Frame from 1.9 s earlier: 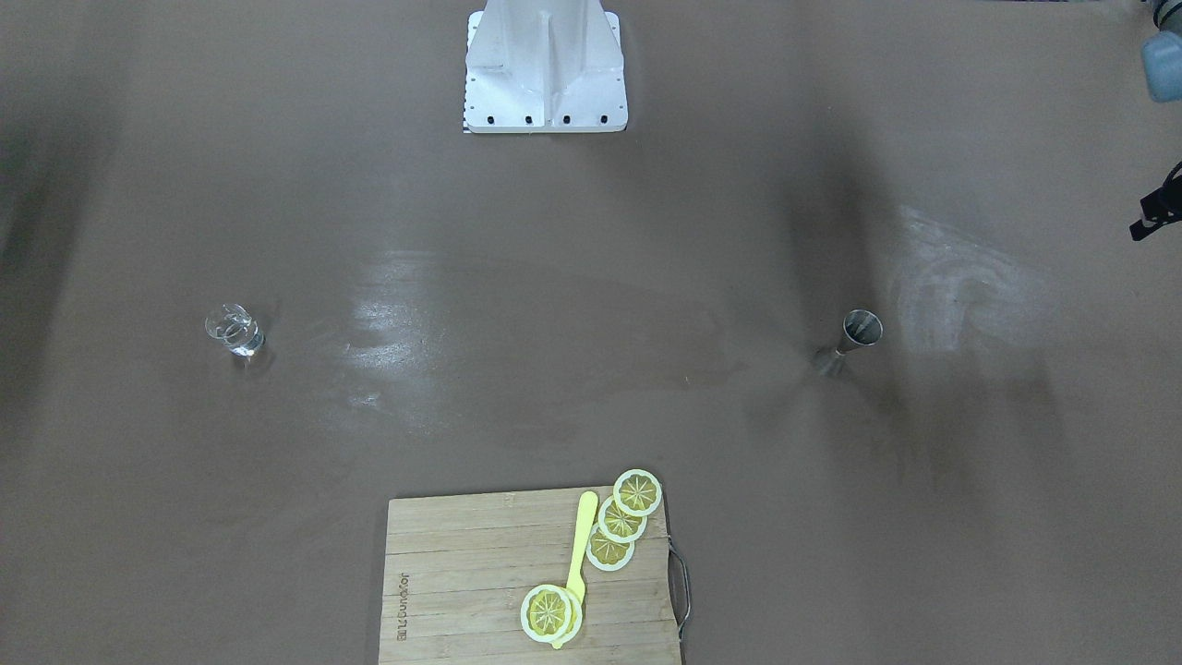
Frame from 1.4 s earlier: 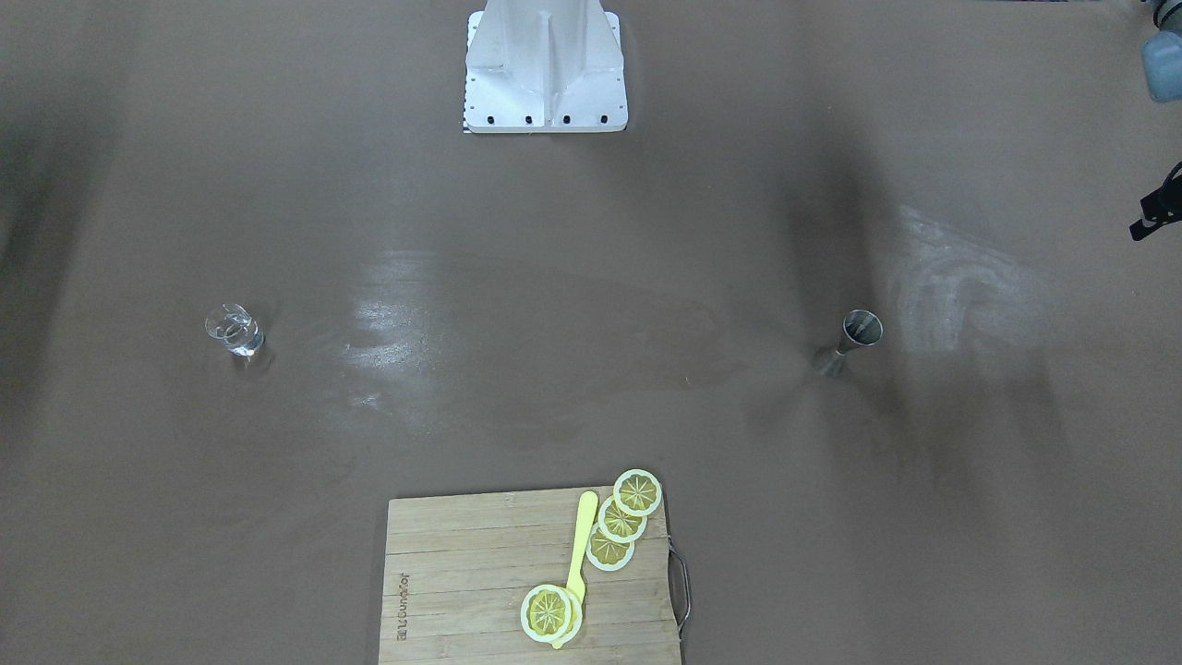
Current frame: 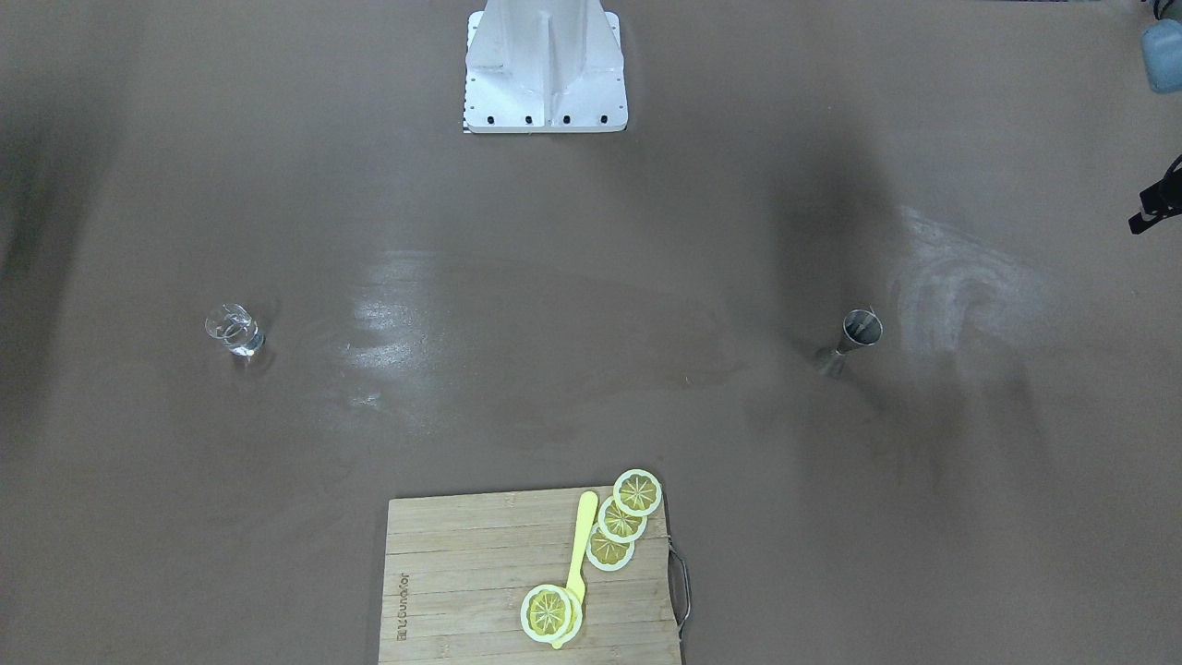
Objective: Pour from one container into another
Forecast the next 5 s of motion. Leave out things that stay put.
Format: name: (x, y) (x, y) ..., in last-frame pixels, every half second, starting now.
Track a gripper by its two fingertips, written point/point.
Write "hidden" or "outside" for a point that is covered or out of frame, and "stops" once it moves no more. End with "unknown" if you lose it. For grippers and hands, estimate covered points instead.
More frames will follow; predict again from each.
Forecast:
robot's left gripper: outside/(1135, 229) outside/(1134, 229) outside/(1135, 217) outside/(1140, 194) outside/(1140, 183) stops

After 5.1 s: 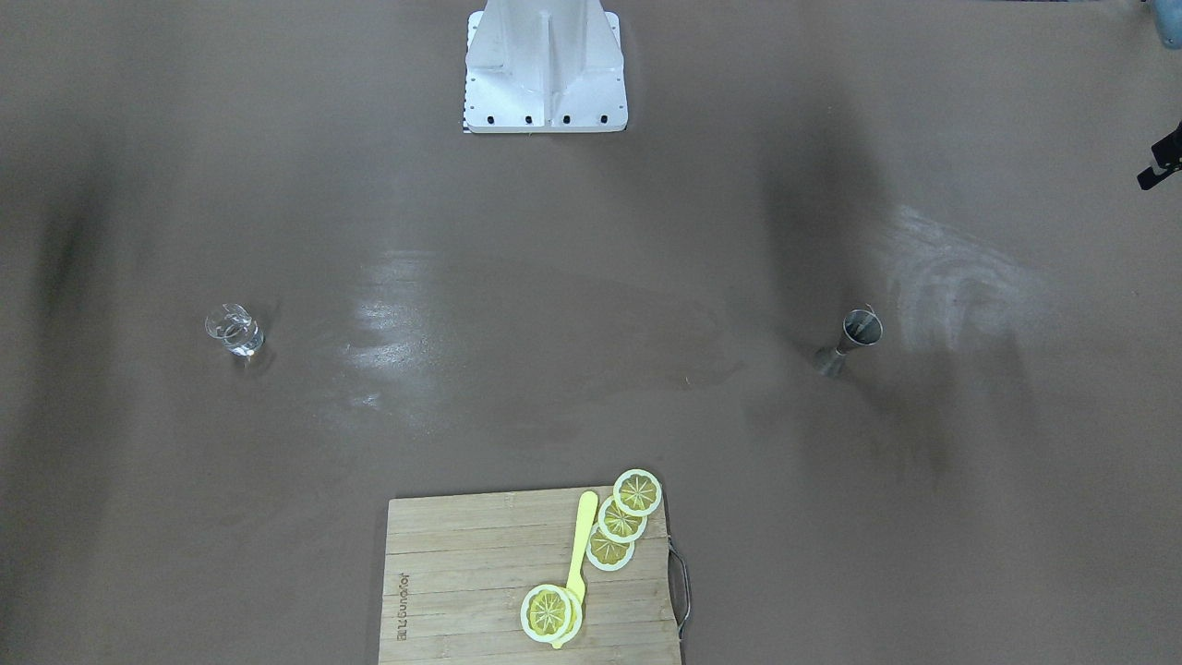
robot's left gripper: outside/(1144, 185) outside/(1143, 185) outside/(1144, 188) outside/(1146, 198) outside/(1133, 230) (1115, 258)/(1050, 242) (1080, 256)/(1006, 226) (1073, 272)/(992, 255) (1011, 234)/(932, 229) (954, 215)/(883, 220) (922, 237)/(859, 247)
robot's right gripper: outside (10, 289)/outside (104, 266)/(46, 325) (144, 248)/(102, 308) (146, 254)/(113, 312) (159, 280)/(128, 339) (185, 305)/(156, 365) (206, 301)/(182, 361) (220, 303)/(198, 363) (230, 305)/(209, 364) (238, 304)/(219, 362)

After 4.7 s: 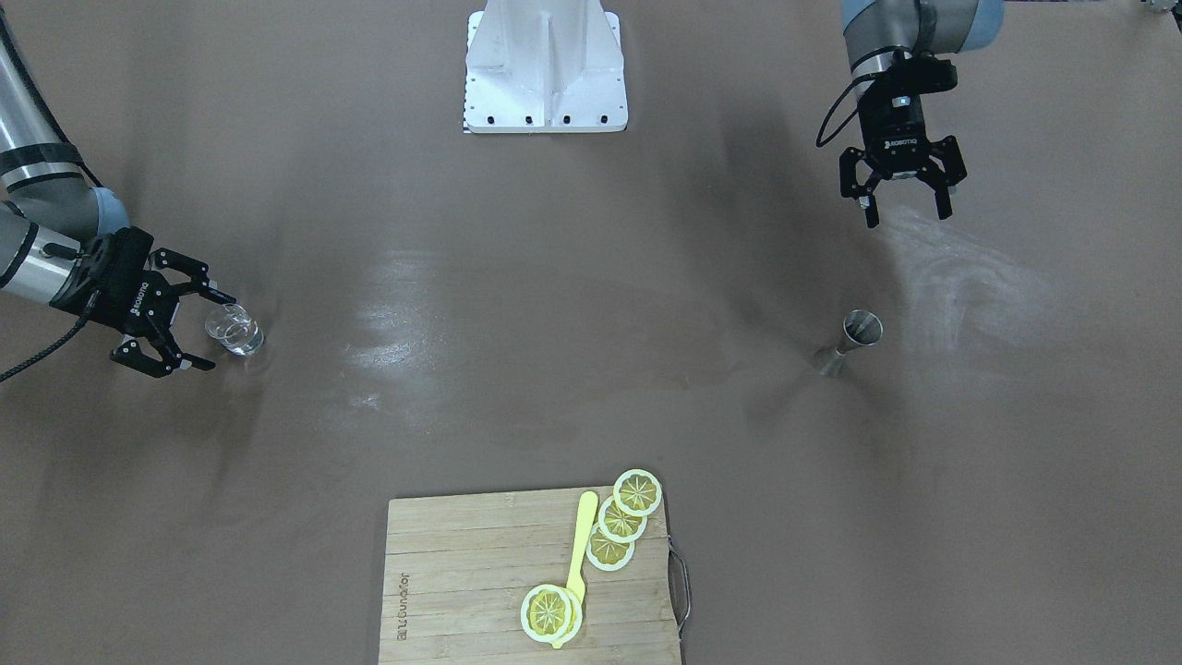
small clear glass cup: (235, 331) (235, 331) (235, 331) (235, 331) (235, 331) (235, 331) (214, 342) (201, 348) (214, 340) (235, 329) (297, 303)
steel jigger: (850, 342) (850, 342) (850, 342) (851, 342) (838, 342) (802, 342) (695, 315) (606, 290) (588, 286) (572, 286) (569, 306)
robot's left gripper: (944, 220)/(877, 228) (907, 254)/(846, 265) (889, 303)/(832, 320) (872, 353)/(820, 372) (890, 386)/(874, 394) (843, 386)/(828, 393) (732, 371)/(715, 377) (619, 326)/(601, 331) (598, 317)/(581, 322) (603, 329)/(586, 333) (607, 354)/(590, 359)
robot's right gripper: (234, 304)/(215, 362) (240, 306)/(222, 364) (248, 306)/(231, 363) (250, 304)/(236, 356) (251, 308)/(238, 352) (251, 316)/(243, 346) (240, 325)/(230, 356) (213, 346)/(198, 380) (215, 342)/(198, 381) (261, 316)/(243, 358) (326, 290)/(310, 332)

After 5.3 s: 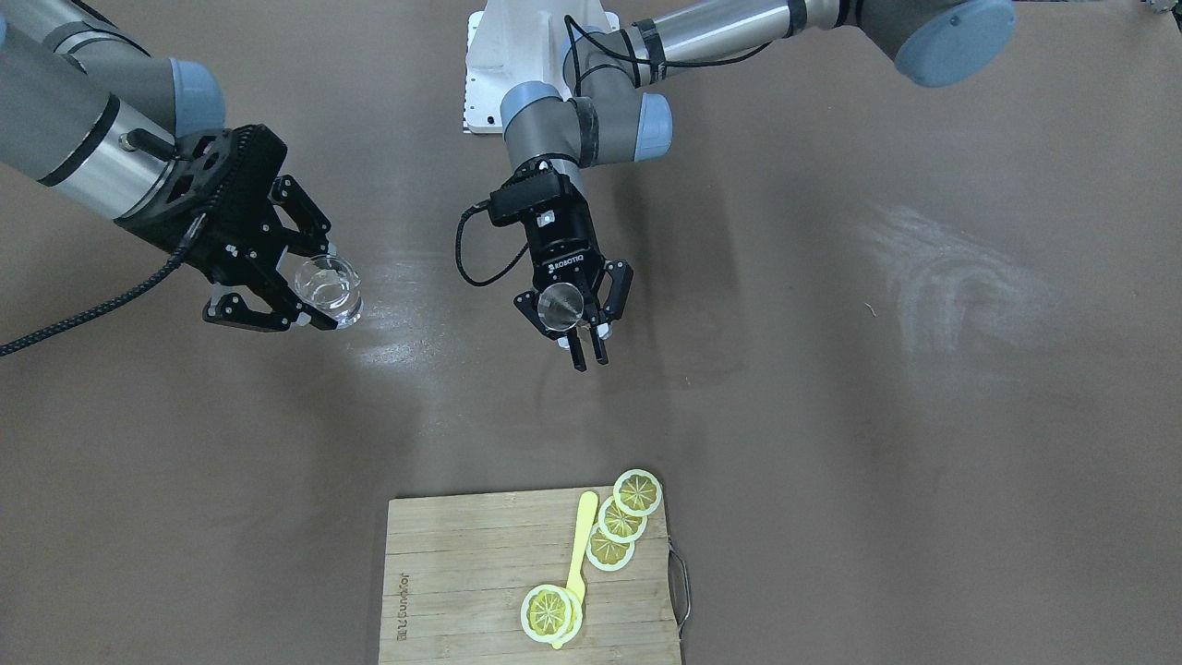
small clear glass cup: (329, 290) (355, 296) (381, 302) (415, 304) (447, 306) (464, 312) (467, 311) (469, 310) (466, 300) (463, 291) (460, 283)
steel jigger: (567, 316) (556, 317) (545, 319) (538, 320) (534, 322) (532, 323) stops
robot's left gripper: (601, 365)/(584, 371) (591, 368)/(573, 373) (571, 366)/(553, 370) (568, 372)/(550, 376) (563, 373)/(544, 377) (560, 373)/(542, 376) (558, 372)/(540, 375) stops
robot's right gripper: (351, 281)/(334, 323) (372, 281)/(359, 324) (386, 297)/(374, 341) (419, 298)/(409, 343) (446, 299)/(437, 343) (461, 309)/(451, 353) (468, 309)/(459, 353) (465, 301)/(455, 345) (461, 288)/(451, 333) (459, 274)/(452, 317) (453, 269)/(449, 313)

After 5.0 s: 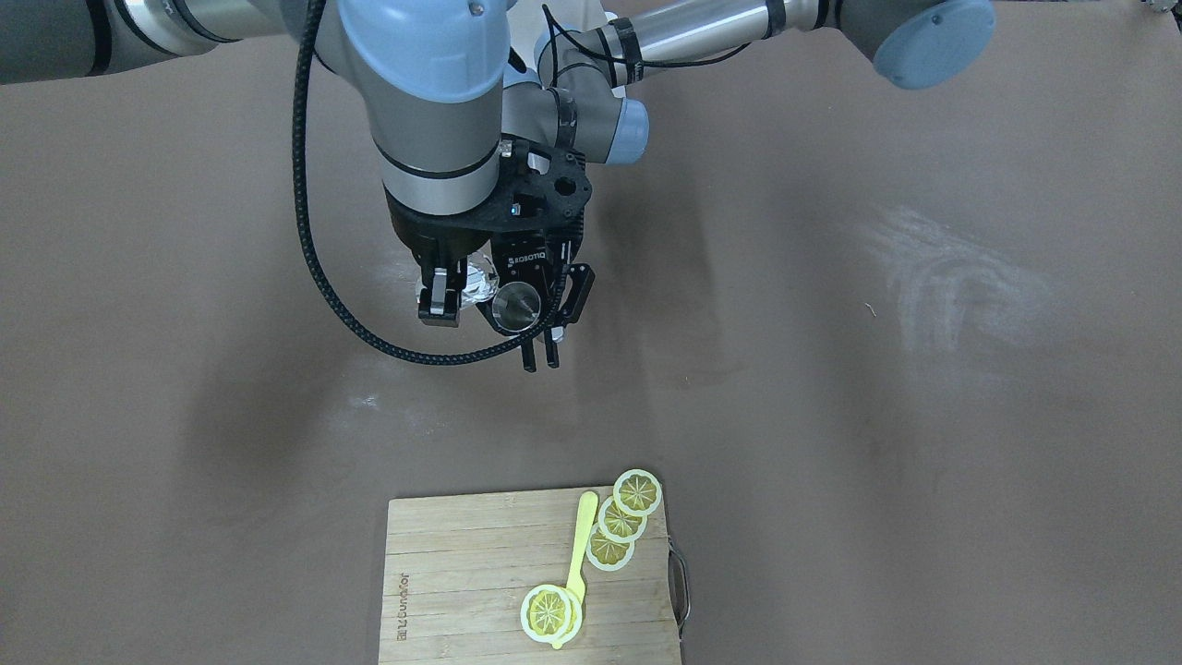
small clear glass cup: (460, 283) (467, 288) (473, 296) (464, 299) (451, 301) (419, 293) (355, 287) (257, 284) (159, 281) (94, 293) (73, 325)
steel jigger: (524, 318) (524, 318) (523, 318) (523, 318) (523, 318) (522, 320) (567, 331) (666, 350) (764, 369) (827, 371) (843, 350)
robot's left gripper: (552, 369)/(533, 373) (551, 370)/(532, 373) (550, 371)/(531, 374) (549, 371)/(530, 374) (549, 371)/(530, 374) (548, 371)/(529, 374) (550, 394)/(531, 396) (649, 448)/(629, 447) (770, 449)/(750, 447) (845, 420)/(827, 419) (857, 396)/(838, 394)
robot's right gripper: (453, 269)/(448, 313) (461, 274)/(457, 318) (468, 278)/(465, 322) (464, 280)/(462, 325) (447, 284)/(445, 328) (422, 288)/(418, 335) (362, 274)/(354, 322) (254, 271)/(240, 320) (174, 270)/(157, 317) (117, 267)/(102, 311) (94, 298)/(81, 337)

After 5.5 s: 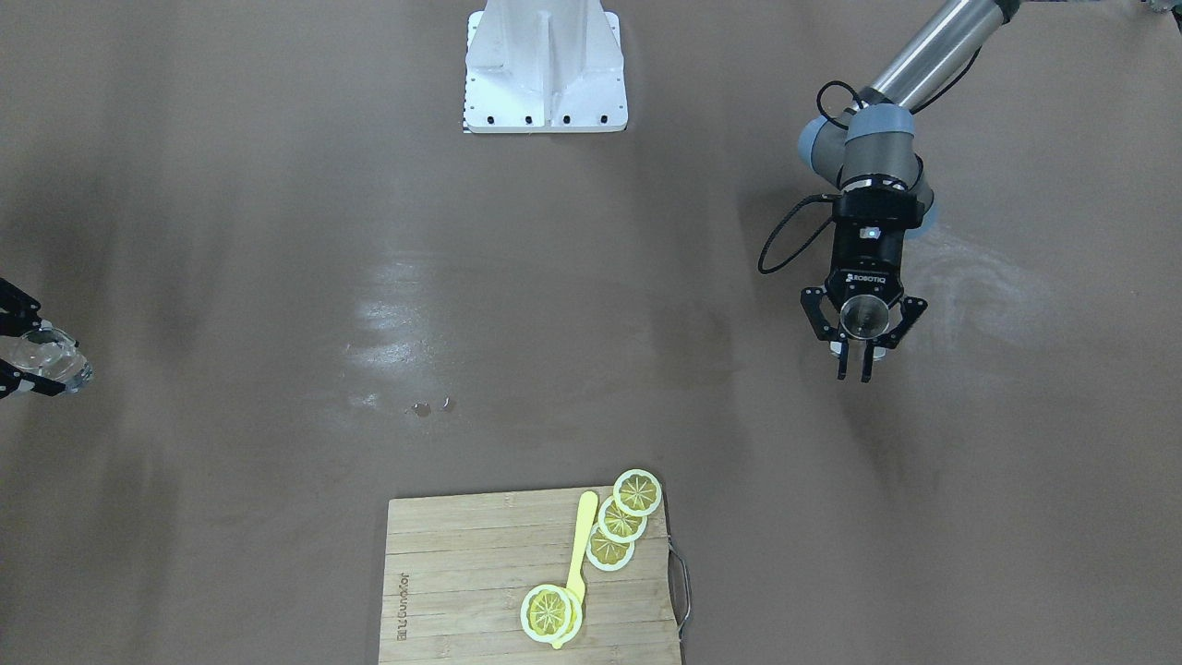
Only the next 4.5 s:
small clear glass cup: (50, 358) (51, 367) (52, 375) (59, 377) (83, 396) (108, 416) (120, 419) (130, 416) (146, 412) (155, 410)
steel jigger: (861, 327) (868, 296) (876, 266) (893, 241) (908, 243) (923, 245) (927, 256) (925, 264) (918, 265) (914, 266)
robot's left gripper: (860, 382)/(841, 379) (874, 344)/(855, 343) (877, 316)/(861, 317) (899, 286)/(884, 289) (934, 279)/(920, 282) (941, 287)/(927, 290) (944, 300)/(931, 304) (942, 306)/(930, 310) (945, 300)/(914, 309) (938, 277)/(880, 290)
robot's right gripper: (76, 346)/(64, 383) (69, 365)/(58, 400) (79, 359)/(66, 396) (83, 360)/(71, 396) (107, 386)/(94, 420) (135, 405)/(123, 440) (138, 408)/(127, 443) (148, 403)/(139, 436) (164, 398)/(153, 430) (177, 397)/(166, 428)

